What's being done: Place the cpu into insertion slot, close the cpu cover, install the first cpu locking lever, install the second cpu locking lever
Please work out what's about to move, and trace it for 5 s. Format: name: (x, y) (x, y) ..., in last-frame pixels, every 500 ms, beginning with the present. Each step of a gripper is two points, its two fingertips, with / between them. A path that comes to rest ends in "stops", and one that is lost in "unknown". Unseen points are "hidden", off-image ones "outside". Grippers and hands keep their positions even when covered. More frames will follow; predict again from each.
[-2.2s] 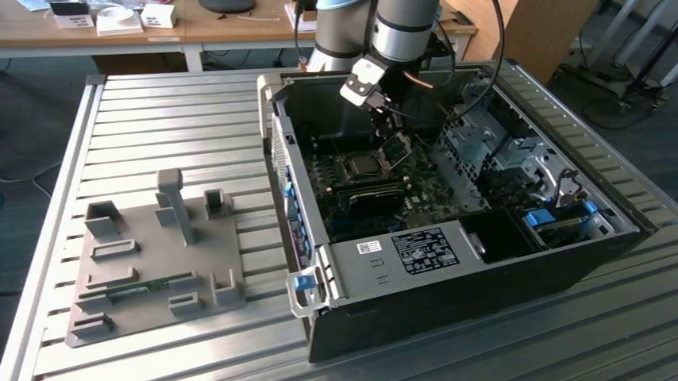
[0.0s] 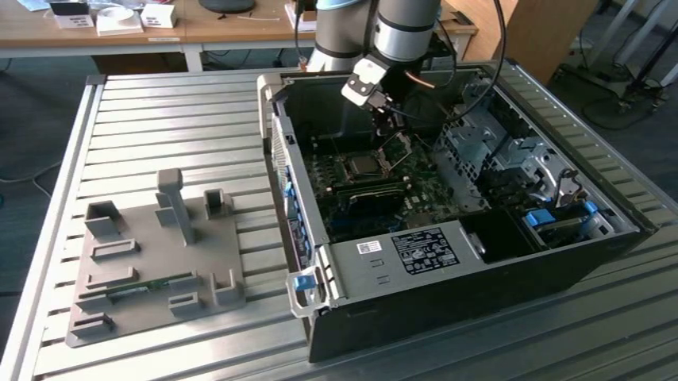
gripper: (379, 144)/(379, 144) (382, 143)/(382, 143) (383, 142)/(383, 142) (383, 142)/(383, 142) (384, 142)/(384, 141) (385, 141)/(385, 141) (385, 141)/(385, 140) (386, 140)/(386, 140) (388, 140)/(388, 140) (392, 139)/(392, 139) (395, 139)/(395, 139)

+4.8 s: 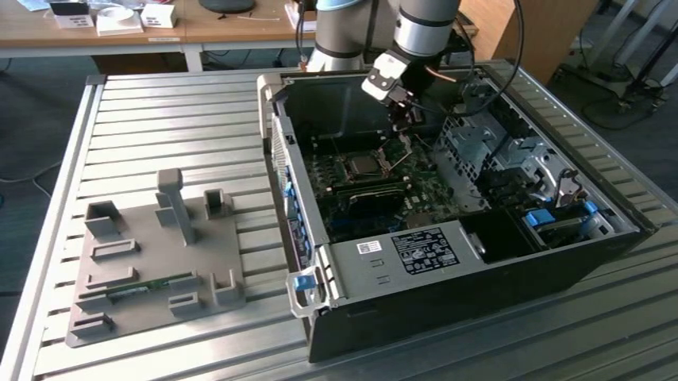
gripper: (394, 139)/(394, 139) (398, 138)/(397, 138) (403, 138)/(402, 137) (407, 137)/(407, 137) (411, 136)/(411, 136) (415, 135)/(415, 135) stops

